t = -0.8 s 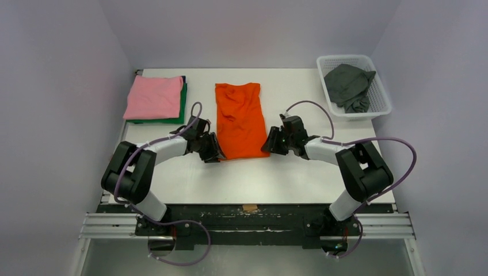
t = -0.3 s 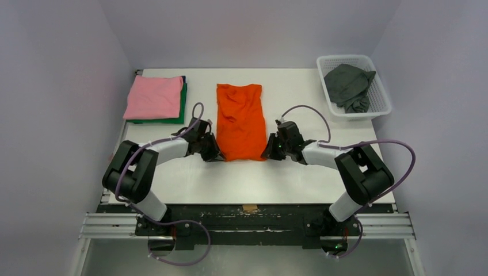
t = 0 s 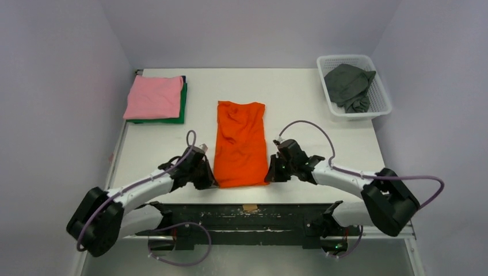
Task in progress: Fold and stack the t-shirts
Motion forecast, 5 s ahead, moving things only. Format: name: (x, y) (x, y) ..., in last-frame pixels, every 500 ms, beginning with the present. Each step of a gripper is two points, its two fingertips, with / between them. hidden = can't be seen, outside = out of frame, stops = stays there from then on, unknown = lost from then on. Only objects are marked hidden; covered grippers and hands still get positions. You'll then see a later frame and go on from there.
orange t-shirt: (241, 145) (242, 143) (242, 138) (242, 132) (242, 131) (246, 132) (228, 124) (195, 107) (176, 91) (166, 93) (158, 97)
robot's left gripper: (217, 185)/(218, 185) (220, 172)/(221, 172) (216, 130)/(217, 130) (215, 117)/(223, 113) (209, 128)/(226, 120) (226, 131)/(230, 130) (216, 117)/(217, 117) (176, 92)/(177, 92) (161, 74)/(163, 74) (140, 83)/(146, 82) (120, 85)/(141, 75)
robot's right gripper: (265, 180)/(266, 180) (265, 167)/(266, 167) (266, 126)/(267, 126) (263, 112)/(269, 114) (262, 115)/(279, 119) (271, 123)/(288, 126) (283, 121)/(303, 123) (289, 120)/(310, 124) (291, 120)/(312, 124) (289, 122)/(311, 126) (289, 124)/(311, 129)

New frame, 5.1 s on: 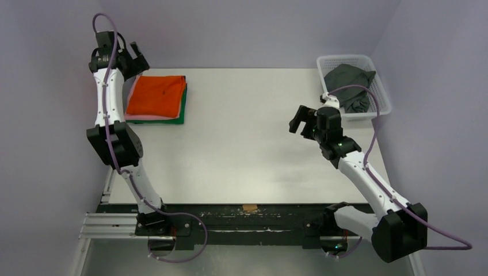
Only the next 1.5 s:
robot's left gripper: (127, 79)/(148, 68) (172, 78)/(186, 68) (179, 82)/(189, 71) (173, 70)/(193, 61)

